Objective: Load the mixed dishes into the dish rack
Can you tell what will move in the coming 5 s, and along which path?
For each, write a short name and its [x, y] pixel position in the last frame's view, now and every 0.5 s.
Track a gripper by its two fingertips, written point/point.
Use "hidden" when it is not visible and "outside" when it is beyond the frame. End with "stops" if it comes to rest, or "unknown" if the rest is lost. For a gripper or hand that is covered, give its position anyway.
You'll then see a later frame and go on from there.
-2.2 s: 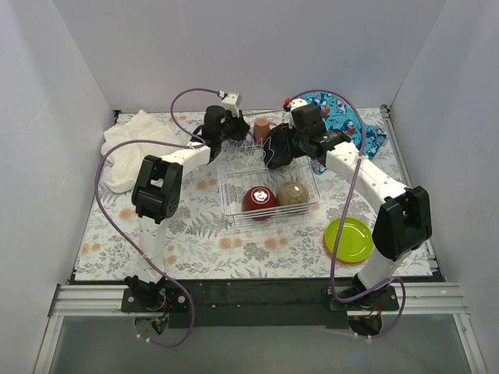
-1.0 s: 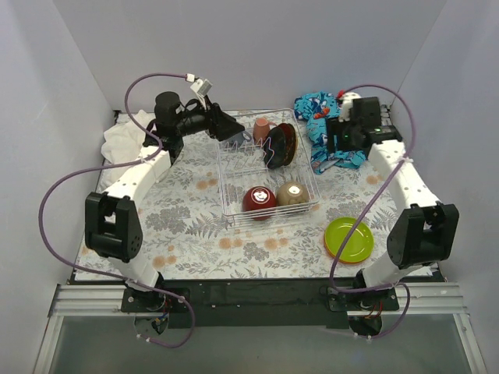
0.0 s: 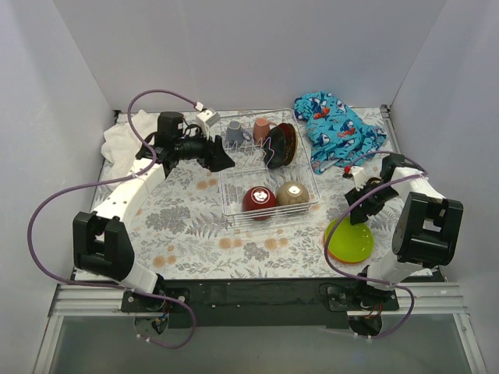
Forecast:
green plate: [349, 239] [348, 239] [350, 232] [349, 224] [344, 223] [342, 223] [342, 222] [343, 222] [346, 220] [351, 214] [354, 204]
orange plate: [348, 242] [348, 240] [350, 233] [348, 226] [344, 224] [342, 224] [342, 224] [343, 224] [345, 222] [349, 219] [350, 217]
robot's left gripper: [226, 156]/[235, 163] [233, 143]/[242, 152] [244, 144]/[252, 153] [261, 155]/[268, 165] [276, 162]/[283, 172] [275, 163]/[281, 173] [275, 163]/[282, 173] [274, 162]/[281, 173] [274, 164]/[282, 174] [274, 165]/[282, 175] [286, 152]/[293, 162]
robot's right gripper: [351, 223]/[360, 215] [357, 225]/[358, 224] [363, 216]/[364, 214] [364, 200]/[364, 199] [357, 204]/[358, 204] [354, 207]/[358, 203] [352, 214]/[358, 208] [354, 211]/[361, 205] [357, 207]/[358, 206] [363, 200]/[364, 200] [368, 183]/[368, 183]

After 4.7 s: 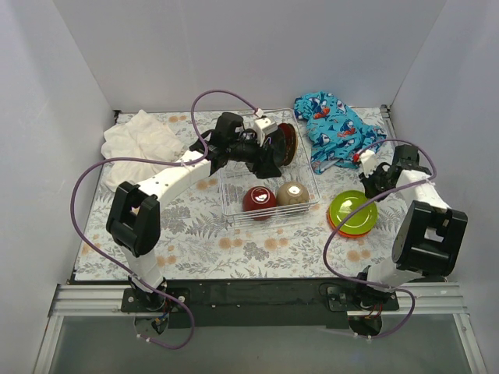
green plate: [353, 212] [355, 201] [358, 194] [362, 178] [363, 178] [363, 178] [362, 178] [362, 177] [365, 170] [341, 134] [291, 123]
robot's left gripper: [275, 164]/[282, 174] [296, 151]/[301, 161] [331, 171]/[333, 182] [329, 176]/[333, 188] [314, 178]/[318, 192] [301, 184]/[308, 198] [301, 183]/[308, 197] [302, 179]/[310, 193] [306, 169]/[313, 184] [236, 118]/[238, 119] [203, 165]/[205, 165]
robot's right gripper: [367, 195]/[367, 194] [364, 183]/[364, 183] [362, 181]/[362, 181] [364, 197]/[371, 191] [371, 186]/[381, 184] [368, 191]/[379, 196] [374, 188]/[381, 197] [373, 191]/[373, 192] [386, 181]/[386, 181] [355, 136]/[355, 136] [309, 121]/[309, 121]

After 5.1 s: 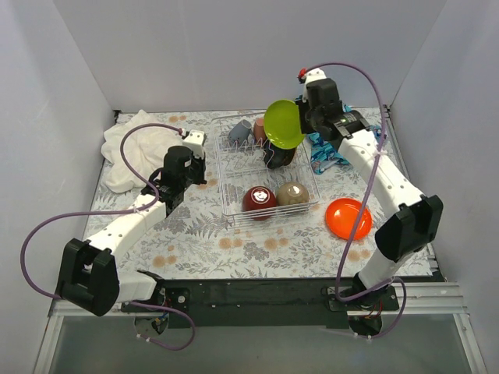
green plate: [285, 125] [278, 132] [272, 139] [269, 145] [268, 148] stops
orange plate: [349, 219] [349, 219] [349, 219] [349, 219] [349, 219] [349, 219] [349, 219] [348, 220] [347, 224] [346, 228] [332, 190]
robot's left gripper: [204, 166]/[205, 167] [210, 173]/[212, 173] [213, 173]/[215, 173] [214, 178]/[215, 177] [214, 178]/[216, 178] [217, 177]/[218, 177] [220, 172]/[231, 174] [222, 170]/[234, 175] [219, 177]/[231, 184] [218, 178]/[230, 186] [219, 181]/[221, 182]
robot's right gripper: [306, 121]/[306, 121] [298, 124]/[298, 124] [289, 136]/[289, 136] [289, 136]/[289, 136] [283, 142]/[284, 142] [275, 161]/[290, 158] [327, 175]/[346, 169] [351, 208]/[362, 202] [364, 208]/[373, 204] [362, 220]/[363, 220] [380, 174]/[380, 174]

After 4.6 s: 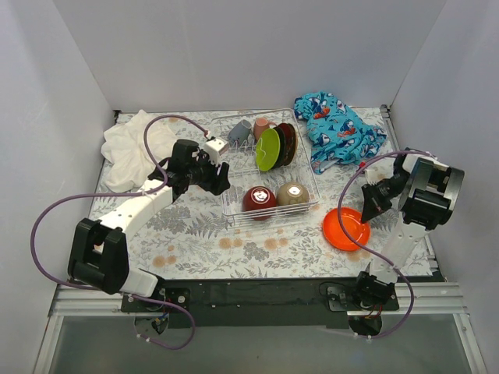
orange plate: [346, 229] [329, 181] [313, 133] [289, 127] [273, 130] [267, 136] [264, 146] [262, 151] stops
dark red bowl: [260, 203] [260, 203] [260, 203] [267, 204] [271, 204] stops
tan bowl: [293, 197] [293, 197] [293, 197] [299, 196] [303, 196] stops
robot's left gripper: [218, 177]/[230, 185] [218, 180]/[220, 181] [211, 192]/[213, 193] [230, 207]/[231, 208] [221, 203]/[233, 212] [214, 202]/[228, 211] [212, 200]/[229, 210] [213, 141]/[231, 150] [244, 121]/[246, 122] [248, 123]/[249, 124] [239, 128]/[241, 129]
robot's right gripper: [362, 221]/[362, 221] [383, 166]/[383, 166] [334, 127]/[334, 127] [300, 128]/[300, 128] [288, 125]/[288, 125] [282, 133]/[282, 133] [277, 143]/[278, 143] [278, 149]/[295, 144] [333, 152]/[333, 152] [335, 159]/[335, 159] [337, 158]/[337, 158]

